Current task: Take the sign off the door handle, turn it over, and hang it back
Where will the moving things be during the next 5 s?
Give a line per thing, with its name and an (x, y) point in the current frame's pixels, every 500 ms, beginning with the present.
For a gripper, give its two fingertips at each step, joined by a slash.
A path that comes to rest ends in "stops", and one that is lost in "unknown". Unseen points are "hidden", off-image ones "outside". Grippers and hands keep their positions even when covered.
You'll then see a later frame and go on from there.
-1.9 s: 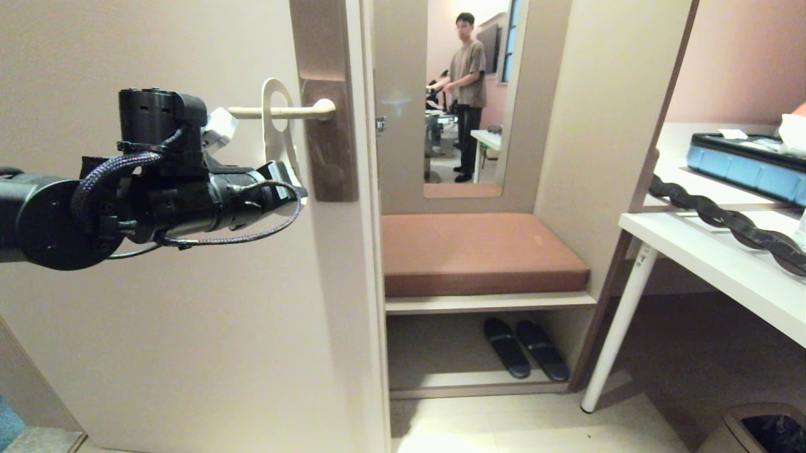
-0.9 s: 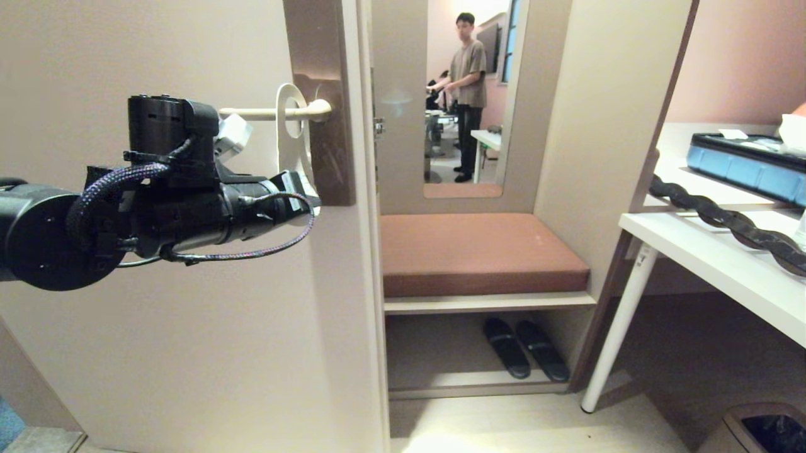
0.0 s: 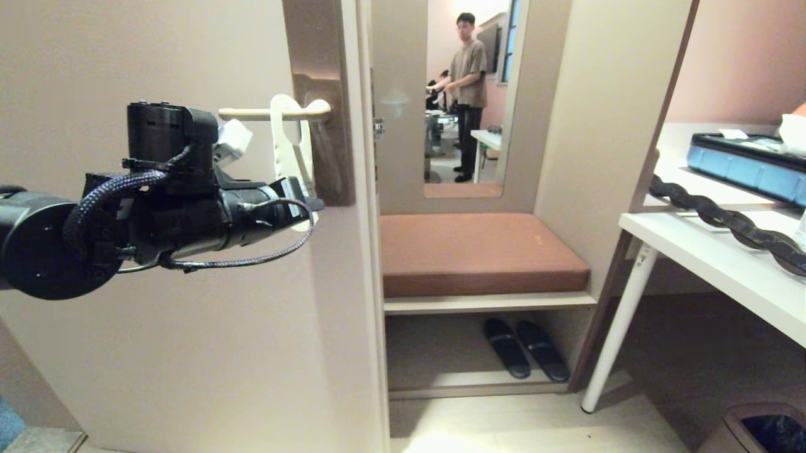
door hanger sign: (293, 162) (305, 161) stops
robot's left gripper: (304, 208)/(317, 203) (288, 217)/(326, 200) (263, 234)/(313, 212) (246, 235)/(302, 210) (244, 233)/(301, 207) (265, 219)/(292, 209) (287, 208)/(288, 208) (296, 194)/(297, 194) (310, 192)/(311, 192) (317, 181)/(318, 181) (325, 171)/(326, 171)

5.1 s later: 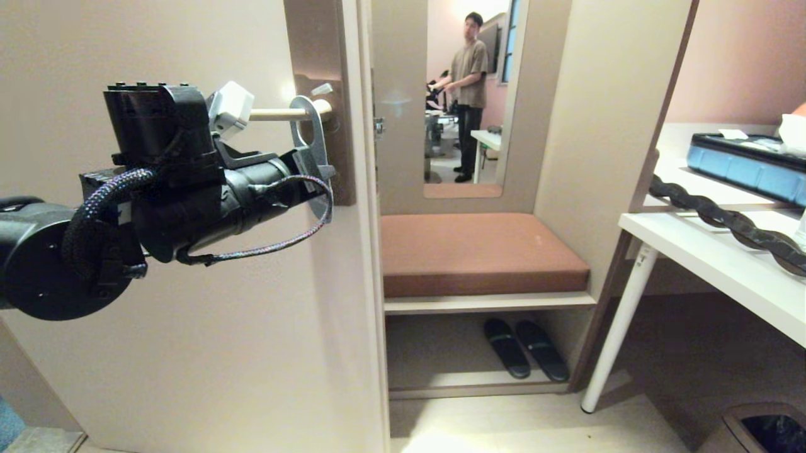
robot's left gripper: (326, 169)/(327, 169) (340, 162)/(341, 161) (341, 167)/(342, 166) (308, 177)/(309, 176) (295, 167)/(296, 167) (314, 169)/(315, 168) (317, 169)/(318, 168) (321, 165)/(323, 164) (332, 156)/(333, 156) (348, 158)/(349, 158) (344, 158)/(346, 158)

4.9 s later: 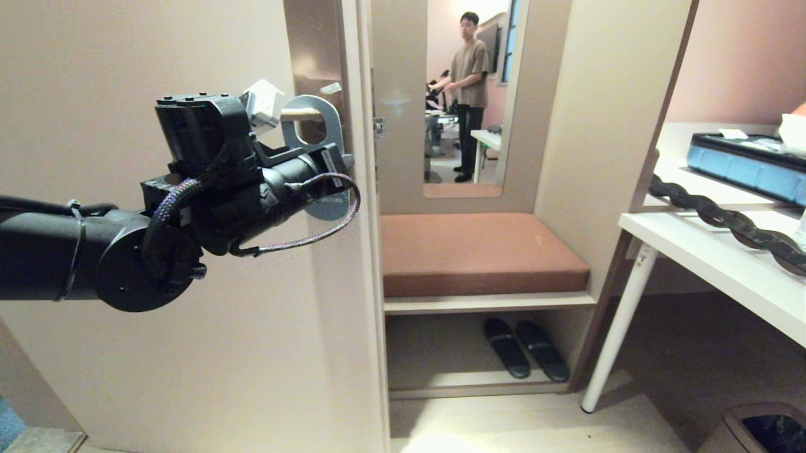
robot's left gripper: (346, 158)/(347, 157) (342, 159)/(343, 158) (343, 159)/(344, 159) (344, 164)/(345, 163) (341, 158)/(342, 158) (322, 154)/(324, 153) (297, 164)/(298, 163) (239, 199)/(241, 199) (162, 263)/(164, 263) (87, 343)/(89, 343) (37, 401)/(39, 401)

